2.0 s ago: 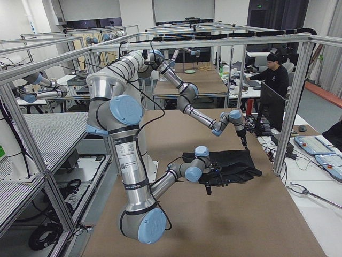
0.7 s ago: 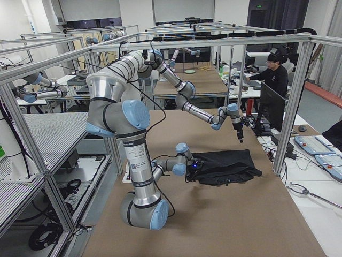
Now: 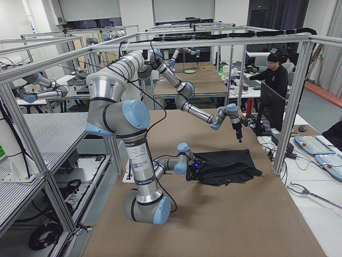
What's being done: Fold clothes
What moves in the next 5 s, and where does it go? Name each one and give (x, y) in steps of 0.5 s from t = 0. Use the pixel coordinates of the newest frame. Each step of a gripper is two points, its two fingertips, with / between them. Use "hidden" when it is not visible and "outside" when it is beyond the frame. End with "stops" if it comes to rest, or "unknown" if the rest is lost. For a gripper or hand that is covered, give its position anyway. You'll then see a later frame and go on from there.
black garment: (221, 167) (221, 167) (218, 169) (215, 171) (211, 172) stops
left gripper: (195, 180)/(196, 179) (194, 181)/(195, 179) (190, 182)/(191, 181) (186, 181)/(187, 180) (183, 180)/(183, 179) (188, 180)/(189, 179) (194, 180)/(195, 178) (197, 179)/(198, 177) stops

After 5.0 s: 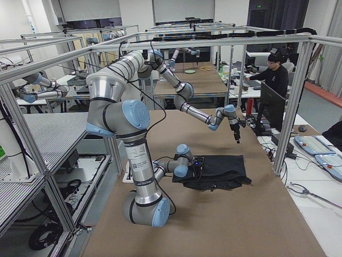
left gripper: (198, 179)/(199, 178) (195, 182)/(195, 181) (192, 183)/(192, 182) (190, 182)/(191, 180) (189, 180)/(190, 178) (189, 180)/(190, 177) (189, 179)/(190, 177) (189, 179)/(190, 177) (189, 179)/(190, 177) (184, 181)/(186, 178) (180, 182)/(182, 180)
right gripper: (238, 143)/(239, 143) (238, 143)/(239, 143) (238, 143)/(239, 143) (235, 143)/(237, 142) (222, 144)/(225, 144) (198, 149)/(201, 148) (183, 151)/(187, 150) (179, 152)/(182, 151) (175, 153)/(178, 152) stops

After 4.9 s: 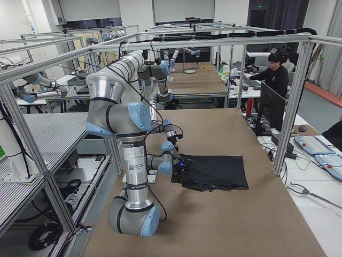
black garment: (211, 172) (211, 172) (211, 172) (211, 172) (211, 172) (211, 172) (211, 172) (207, 172) (200, 172) (203, 173) (209, 173)
left gripper: (180, 182)/(182, 179) (179, 183)/(181, 181) (177, 185)/(180, 183) (176, 186)/(178, 184) (177, 184)/(178, 183) (177, 184)/(178, 183) (177, 182)/(178, 181) (173, 177)/(174, 176) (165, 169)/(166, 168) (180, 169)/(181, 168) (199, 170)/(200, 169)
right gripper: (175, 153)/(178, 152) (175, 154)/(178, 153) (175, 155)/(178, 154) (175, 155)/(178, 154) (176, 155)/(178, 155) (176, 155)/(177, 155) (175, 154)/(177, 154) (174, 150)/(175, 150) (171, 143)/(172, 143) (186, 142)/(187, 142) (205, 142)/(206, 142)

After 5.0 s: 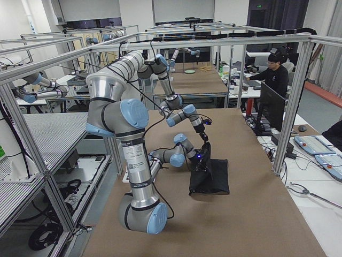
black garment: (209, 173) (211, 174) (213, 174) (215, 175) stops
left gripper: (200, 170)/(201, 169) (208, 175)/(209, 174) (215, 180)/(217, 179) (221, 184)/(223, 182) (213, 182)/(216, 180) (209, 183)/(211, 180) (217, 183)/(219, 182) (227, 184)/(228, 183) (235, 185)/(236, 184) (238, 190)/(240, 188) (244, 212)/(246, 210)
right gripper: (206, 142)/(207, 142) (214, 147)/(216, 146) (223, 151)/(224, 150) (230, 154)/(232, 153) (229, 151)/(232, 150) (229, 151)/(231, 150) (228, 151)/(230, 150) (228, 151)/(230, 150) (228, 151)/(230, 150) (228, 150)/(230, 149) (224, 133)/(226, 132)

